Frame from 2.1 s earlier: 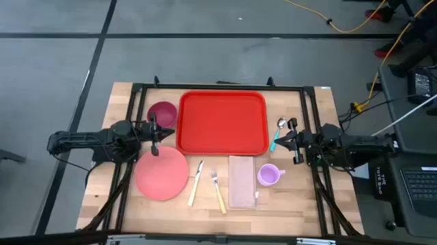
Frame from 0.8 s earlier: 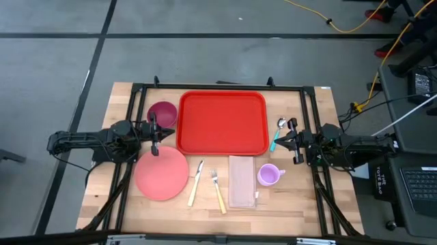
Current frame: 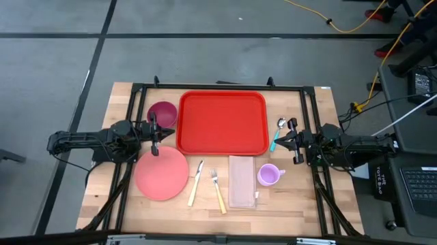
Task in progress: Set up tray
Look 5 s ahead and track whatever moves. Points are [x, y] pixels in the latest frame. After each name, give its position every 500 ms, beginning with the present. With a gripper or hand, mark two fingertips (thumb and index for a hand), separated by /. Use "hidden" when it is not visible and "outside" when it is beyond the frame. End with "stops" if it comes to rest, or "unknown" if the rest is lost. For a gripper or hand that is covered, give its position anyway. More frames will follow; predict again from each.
robot's left gripper: [175, 131]/[175, 132] [175, 131]/[175, 132] [175, 131]/[175, 132] [175, 131]/[175, 132] [175, 131]/[175, 131] [175, 130]/[175, 130] [174, 129]/[174, 129] [184, 124]/[184, 124] [191, 125]/[191, 125] stops
robot's right gripper: [275, 142]/[275, 141] [275, 142]/[275, 141] [275, 142]/[275, 141] [275, 142]/[275, 141] [273, 142]/[273, 141] [273, 139]/[273, 138] [279, 130]/[279, 130] [269, 127]/[269, 127] [272, 133]/[272, 133] [282, 148]/[282, 148] [286, 167]/[286, 167]

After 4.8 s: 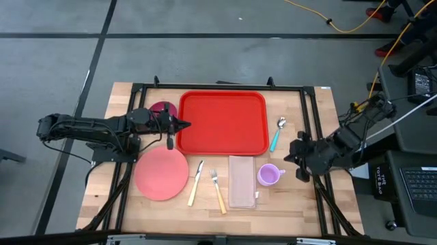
robot's right gripper: [285, 161]/[285, 161] [285, 173]/[285, 173] [286, 180]/[286, 179] [286, 180]/[286, 179] [286, 177]/[287, 169] [288, 175]/[290, 166] [285, 174]/[286, 165] [281, 175]/[283, 166] [282, 176]/[283, 167] [281, 183]/[282, 174] [281, 184]/[282, 178]

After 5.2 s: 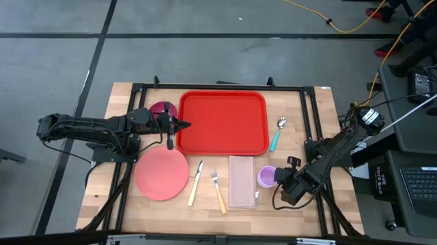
lilac plastic cup: [269, 177] [268, 178] [265, 174] [255, 160] [247, 143] [240, 140] [231, 138] [225, 138] [224, 139] [223, 140] [222, 142]
robot's left gripper: [191, 124]/[191, 124] [191, 124]/[191, 124] [191, 127]/[192, 127] [193, 125]/[193, 127] [204, 124]/[204, 130] [216, 130]/[214, 137] [220, 140]/[217, 146] [221, 142]/[217, 147] [219, 141]/[215, 147] [219, 142]/[215, 148] [217, 148]/[216, 149]
robot's right gripper: [281, 183]/[282, 179] [280, 183]/[281, 180] [276, 180]/[277, 177] [266, 165]/[267, 162] [259, 148]/[260, 145] [252, 143]/[252, 141] [243, 140]/[243, 138] [239, 140]/[239, 137] [238, 140]/[238, 137] [237, 143]/[236, 140] [237, 143]/[236, 140]

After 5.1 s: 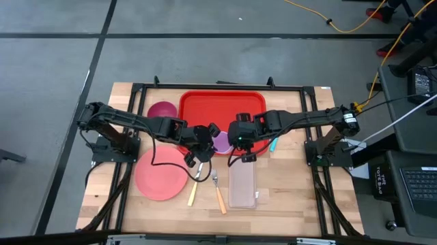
lilac plastic cup: [222, 142] [221, 142] [216, 139] [208, 131] [198, 123] [197, 113] [200, 103] [198, 99] stops
human hand: outside outside outside outside outside outside outside [151, 236]/[141, 230] [155, 231]/[143, 223] [155, 228]/[144, 220] [153, 226]/[144, 218]
robot's left gripper: [216, 150]/[216, 150] [214, 150]/[214, 150] [209, 149]/[209, 149] [202, 137]/[202, 137] [191, 131]/[191, 131] [191, 121]/[191, 121] [195, 112]/[195, 112] [194, 104]/[194, 104] stops
robot's right gripper: [236, 143]/[236, 140] [236, 144]/[236, 140] [235, 141]/[234, 137] [233, 136]/[232, 135] [225, 136]/[225, 135] [230, 135]/[230, 135] [234, 128]/[234, 128] stops

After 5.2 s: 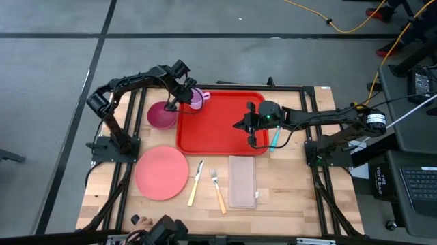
human hand: [153, 225]/[144, 218] [153, 224]/[144, 217] [153, 223]/[144, 217] [155, 224]/[146, 218] [156, 224]/[147, 217] [157, 227]/[147, 218] [154, 241]/[144, 231] outside outside outside outside
robot's left gripper: [191, 104]/[191, 104] [192, 103]/[192, 104] [192, 103]/[192, 103] [193, 103]/[193, 104] [196, 101]/[195, 103] [197, 97]/[195, 101] [198, 93]/[197, 97] [195, 107]/[195, 107] [201, 126]/[201, 126] [197, 144]/[197, 144] [193, 161]/[193, 161]
robot's right gripper: [233, 126]/[233, 126] [233, 126]/[233, 126] [233, 126]/[233, 126] [233, 126]/[233, 126] [233, 126]/[233, 126] [233, 126]/[233, 126] [233, 126]/[233, 126] [233, 127]/[233, 126] [233, 133]/[233, 132] [231, 143]/[231, 142] [231, 149]/[231, 148]

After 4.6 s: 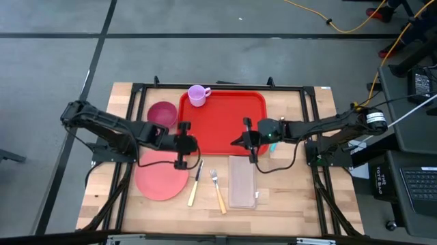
robot's left gripper: [197, 147]/[197, 147] [192, 166]/[192, 166] [178, 182]/[178, 182] [168, 194]/[168, 194] [161, 198]/[161, 198] [166, 198]/[166, 199] [165, 197]/[165, 197] [168, 196]/[169, 199] [170, 195]/[173, 202] [168, 198]/[171, 204] [167, 198]/[170, 204]
robot's right gripper: [231, 145]/[231, 145] [231, 149]/[231, 149] [231, 154]/[231, 153] [232, 156]/[232, 155] [231, 155]/[231, 153] [229, 147]/[228, 147] [228, 143]/[228, 142] stops

